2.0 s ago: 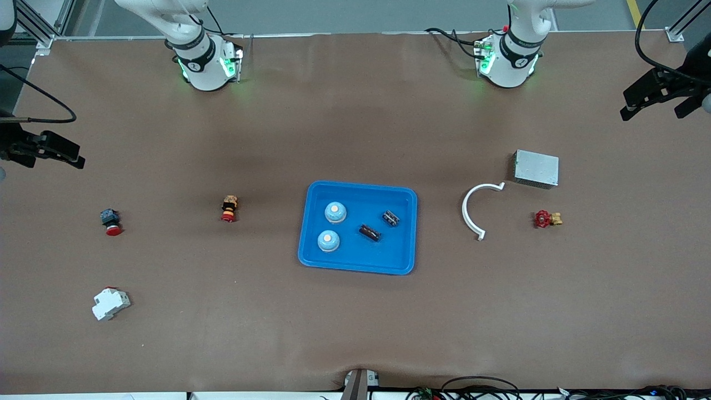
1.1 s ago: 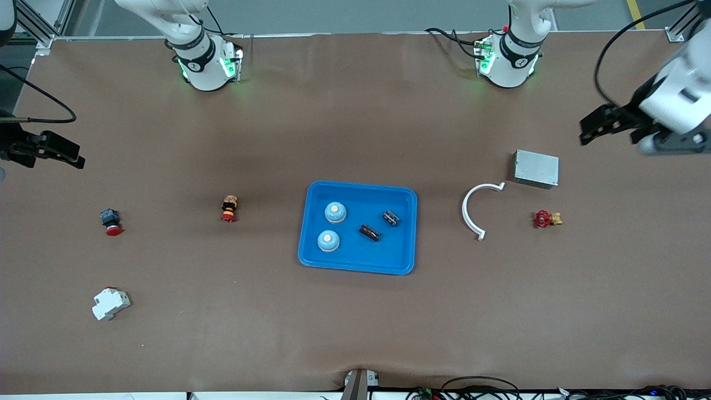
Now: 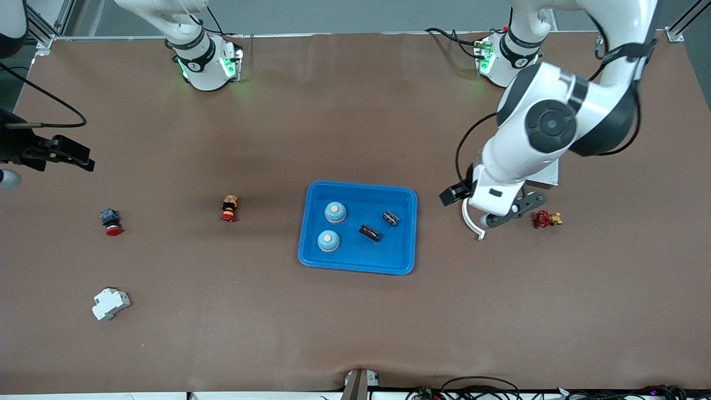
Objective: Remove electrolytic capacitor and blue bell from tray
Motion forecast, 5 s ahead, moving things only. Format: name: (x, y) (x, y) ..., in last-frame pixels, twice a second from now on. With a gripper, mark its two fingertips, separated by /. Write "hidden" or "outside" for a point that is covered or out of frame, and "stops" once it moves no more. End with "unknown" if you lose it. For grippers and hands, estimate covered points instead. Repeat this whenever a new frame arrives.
robot's left gripper: (448, 201)/(481, 185) (402, 216)/(428, 196) (383, 226)/(405, 206) (383, 223)/(401, 207) (381, 224)/(397, 209) (386, 222)/(393, 215) (389, 231)/(396, 223) (444, 235)/(451, 226) (492, 230)/(499, 221) (496, 228)/(503, 221) (497, 233)/(510, 219)
robot's right gripper: (48, 168)/(93, 168) (78, 177)/(122, 174) (139, 194)/(179, 186) (186, 204)/(222, 198) (227, 208)/(262, 207) (251, 216)/(283, 218) (274, 218)/(306, 220) (294, 220)/(325, 221) (308, 216)/(338, 215) (312, 215)/(341, 214) (317, 213)/(345, 212)

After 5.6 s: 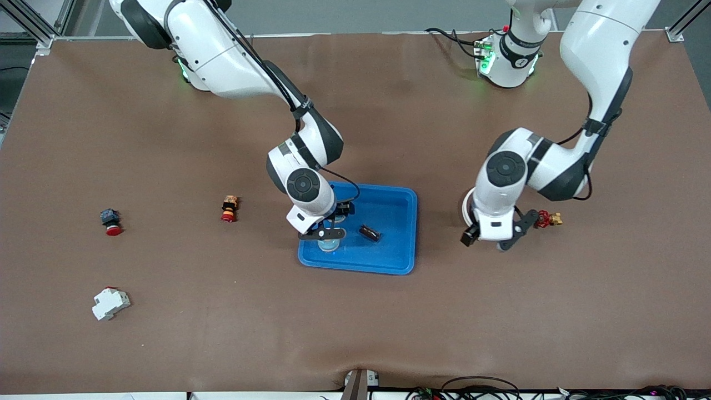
light blue bell: (336, 212) (336, 212) (336, 212) hidden (252, 199) (214, 194) hidden hidden (187, 219) stops
dark brown cylindrical capacitor: (370, 233) (370, 233) (370, 233) (370, 233) (370, 233) (390, 240) (450, 242) (523, 239) (563, 236) (579, 235) (581, 236)
robot's left gripper: (472, 241)/(492, 219) (416, 241)/(432, 216) (382, 246)/(394, 223) (369, 239)/(378, 222) (367, 238)/(373, 228) (386, 247)/(390, 239) (449, 243)/(454, 234) (521, 238)/(528, 231) (567, 235)/(576, 230) (573, 238)/(583, 235) (577, 241)/(589, 237)
robot's right gripper: (317, 215)/(345, 213) (322, 213)/(346, 211) (325, 215)/(345, 213) (307, 207)/(329, 204) (239, 198)/(264, 191) (193, 194)/(217, 184) (167, 212)/(189, 201) (162, 221)/(182, 210) (173, 221)/(191, 209) stops

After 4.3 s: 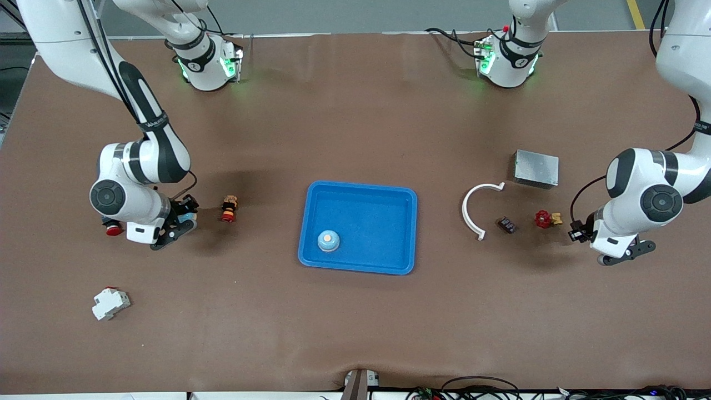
robot's left gripper: (575, 236)/(585, 232) (577, 240)/(586, 237) (574, 246)/(598, 240) (567, 261)/(600, 255) (564, 256)/(600, 248) (562, 236)/(603, 229) (562, 218)/(607, 211) (569, 206)/(616, 197) (541, 191)/(590, 183) (575, 171)/(624, 164) (593, 138)/(644, 134)
robot's right gripper: (175, 222)/(193, 211) (175, 222)/(193, 211) (176, 223)/(194, 212) (170, 221)/(194, 206) (170, 210)/(198, 198) (223, 198)/(256, 196) (273, 208)/(306, 213) (299, 219)/(328, 228) (309, 229)/(338, 238) (308, 237)/(336, 245) (307, 240)/(336, 246)

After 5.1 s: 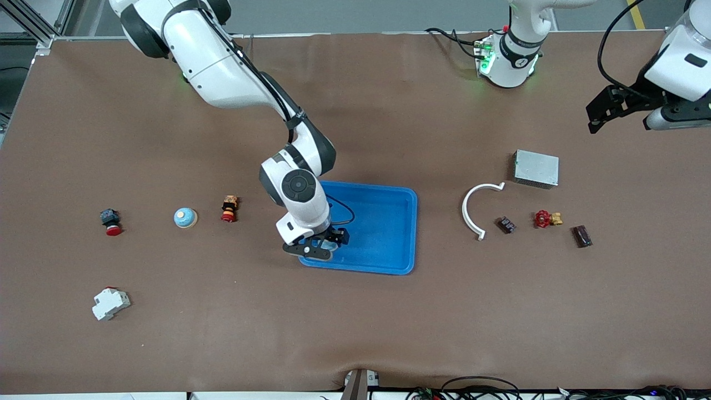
light blue bell: (329, 241) (329, 241) (329, 241) (329, 241) (325, 235) (319, 226) hidden hidden (253, 219) (255, 215) (260, 213)
robot's right gripper: (310, 239)/(339, 244) (314, 239)/(342, 243) (314, 239)/(342, 242) (319, 241)/(338, 243) (321, 238)/(341, 240) (289, 226)/(312, 223) (267, 220)/(289, 215) (252, 221)/(272, 215) (240, 221)/(260, 215) (243, 217)/(262, 211) (249, 214)/(267, 209)

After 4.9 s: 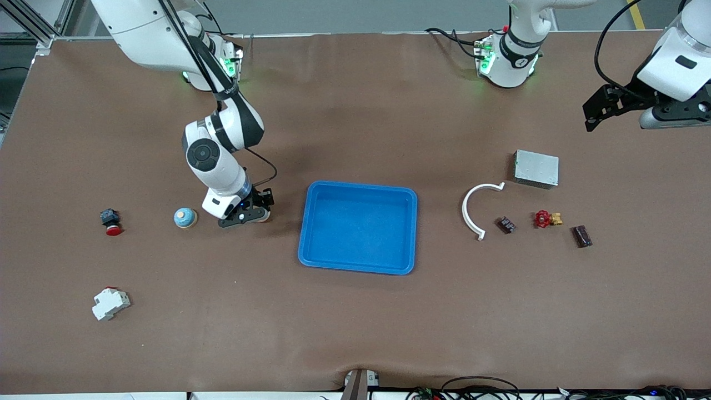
robot's left gripper: (589, 128)/(638, 126) (590, 128)/(639, 126) (592, 128)/(642, 125) (594, 127)/(644, 124) (594, 127)/(644, 124) (596, 126)/(647, 123) (599, 126)/(650, 123) (604, 126)/(655, 122) (607, 125)/(658, 121) (601, 122)/(652, 119) (602, 121)/(652, 118)
robot's right gripper: (249, 214)/(267, 209) (249, 214)/(267, 209) (249, 214)/(268, 209) (241, 212)/(269, 204) (234, 192)/(264, 184) (207, 153)/(243, 144) (178, 129)/(217, 120) (128, 120)/(170, 115) (80, 124)/(122, 125) (49, 131)/(91, 132) (42, 138)/(85, 140)

